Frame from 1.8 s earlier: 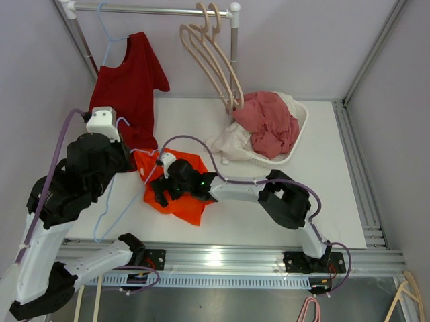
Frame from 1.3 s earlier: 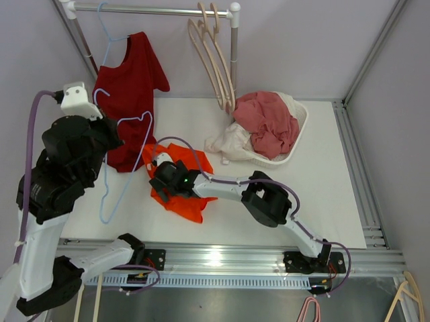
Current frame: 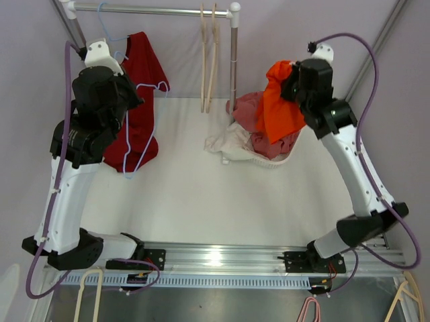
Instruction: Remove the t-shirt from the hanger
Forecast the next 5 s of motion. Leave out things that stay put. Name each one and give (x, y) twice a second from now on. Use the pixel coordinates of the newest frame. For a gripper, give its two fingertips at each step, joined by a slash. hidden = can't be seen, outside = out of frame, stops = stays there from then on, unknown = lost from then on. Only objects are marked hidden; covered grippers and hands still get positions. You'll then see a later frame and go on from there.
orange t-shirt: (280, 104) (277, 125) (273, 131) (276, 127) (279, 125) stops
light blue wire hanger: (140, 116) (158, 92) (170, 77) (178, 67) (183, 61) (186, 59) (189, 58) (192, 57) stops
robot's left gripper: (133, 85)/(133, 85) (149, 67)/(149, 67) (172, 51)/(172, 51) (175, 33)/(175, 33) (188, 36)/(188, 36) (187, 32)/(187, 32) (187, 21)/(187, 21) (193, 27)/(193, 27) (192, 27)/(196, 28) (173, 23)/(182, 25) (101, 20)/(131, 18)
robot's right gripper: (284, 84)/(285, 84) (276, 118)/(277, 118) (265, 132)/(279, 136) (275, 105)/(298, 111) (277, 99)/(301, 105) (278, 97)/(303, 102) (277, 98)/(301, 103) (276, 100)/(301, 104) (277, 101)/(301, 106) (274, 103)/(299, 107) (268, 105)/(291, 108)

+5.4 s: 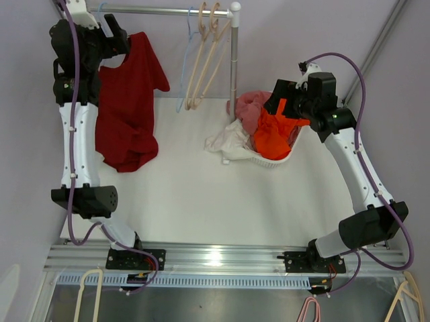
dark red t-shirt: (126, 105) (126, 105) (132, 104) (135, 98) (139, 95) (144, 118) (148, 141) (157, 160) (169, 168) (171, 171) (174, 170)
light blue wire hanger: (117, 52) (117, 52) (118, 51) (120, 45) (118, 40) hidden hidden hidden (156, 91) (153, 83) (130, 122)
robot's left gripper: (96, 36)/(125, 33) (102, 45)/(125, 40) (115, 39)/(115, 39) (123, 31)/(123, 31) (118, 28)/(118, 28) (112, 50)/(112, 50) (120, 67)/(120, 67) (125, 70)/(125, 70) (140, 64)/(140, 64) (138, 54)/(138, 54) (141, 83)/(141, 83)
robot's right gripper: (265, 105)/(288, 108) (263, 102)/(285, 105) (262, 100)/(284, 103) (258, 102)/(281, 104) (250, 106)/(273, 107) (202, 157)/(217, 134) (166, 180)/(181, 157) (164, 159)/(164, 159) (180, 173)/(180, 173) (182, 196)/(182, 196) (184, 175)/(184, 174)

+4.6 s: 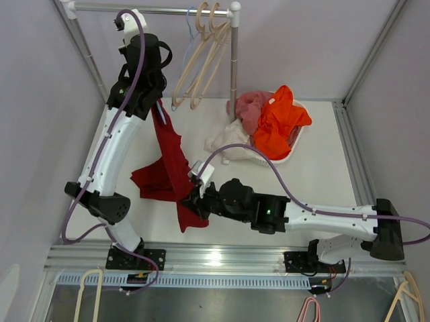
dark red t-shirt: (171, 171) (175, 169) (175, 173) (176, 171) (181, 176) (204, 195) (278, 123) (280, 101) (268, 122) (263, 134) (264, 133)
light blue wire hanger: (152, 80) (122, 137) (110, 156) (110, 140) (107, 129) (112, 110) (119, 80) (130, 62) (138, 55) (147, 50) (158, 50)
robot's left gripper: (137, 55)/(137, 55) (133, 101)/(133, 101) (111, 129)/(111, 129) (106, 115)/(106, 115) (106, 107)/(106, 107) (111, 90)/(111, 90) (113, 60)/(113, 60) (128, 41)/(128, 41) (138, 34)/(138, 34) (152, 28)/(152, 28) (159, 27)/(159, 27)
robot's right gripper: (180, 201)/(180, 201) (187, 161)/(187, 161) (180, 174)/(186, 170) (162, 181)/(181, 170) (170, 191)/(180, 183) (216, 189)/(216, 189) (286, 85)/(286, 85) (292, 57)/(292, 57) (272, 118)/(272, 119) (261, 148)/(264, 148) (269, 123)/(291, 126)

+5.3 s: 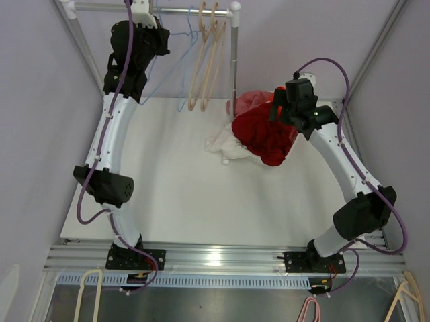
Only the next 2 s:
light blue wire hanger: (165, 52) (171, 58) (178, 57) (177, 59) (181, 58)
robot's left gripper: (168, 32)/(168, 32) (176, 38)/(179, 38) (161, 44)/(185, 46) (134, 107)/(159, 103) (146, 168)/(167, 166)
robot's right gripper: (275, 115)/(298, 119) (276, 115)/(301, 119) (276, 112)/(301, 116) (275, 126)/(299, 129) (269, 154)/(291, 155)

